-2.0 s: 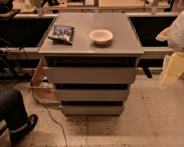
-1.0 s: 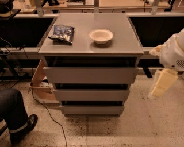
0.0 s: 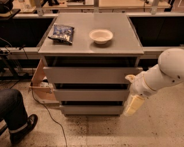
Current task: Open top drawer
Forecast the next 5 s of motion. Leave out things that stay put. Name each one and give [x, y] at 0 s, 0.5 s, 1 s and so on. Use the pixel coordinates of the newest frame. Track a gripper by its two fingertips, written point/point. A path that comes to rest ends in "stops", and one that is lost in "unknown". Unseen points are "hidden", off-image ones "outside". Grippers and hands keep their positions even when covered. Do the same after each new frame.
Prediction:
grey top drawer: [91, 70] [91, 70] [91, 70] [91, 70] [91, 70] [91, 70] [91, 70] [91, 70] [91, 73] [91, 76] [91, 78]
robot gripper with yellow fingers: [126, 77]/[126, 115] [124, 77]/[125, 114] [120, 74]/[119, 109] [115, 72]/[114, 105] [112, 68]/[111, 99] [110, 65]/[109, 94] [110, 62]/[108, 90] [109, 65]/[107, 87] [107, 70]/[107, 89] [104, 75]/[106, 98] [101, 79]/[103, 101]

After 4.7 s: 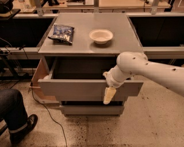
grey top drawer: [91, 77] [91, 79] [91, 81] [91, 83] [91, 85] stops
robot gripper with yellow fingers: [103, 74]/[106, 103] [101, 81]/[102, 100] [100, 84]/[103, 104] [101, 85]/[106, 112] [102, 86]/[109, 120] [105, 86]/[110, 111] [109, 89]/[111, 98] [110, 83]/[111, 86] [110, 83]/[112, 86] [107, 86]/[109, 89] [103, 89]/[105, 92]

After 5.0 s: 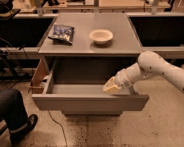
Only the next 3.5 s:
grey top drawer: [91, 85] [90, 87] [90, 89] [90, 91] [90, 93] stops
robot gripper with yellow fingers: [103, 89]/[105, 92] [102, 94]/[104, 96] [102, 98]/[104, 100] [102, 102]/[104, 104] [103, 104]/[106, 107] [107, 102]/[109, 105] [110, 101]/[112, 103] [112, 99]/[114, 102]

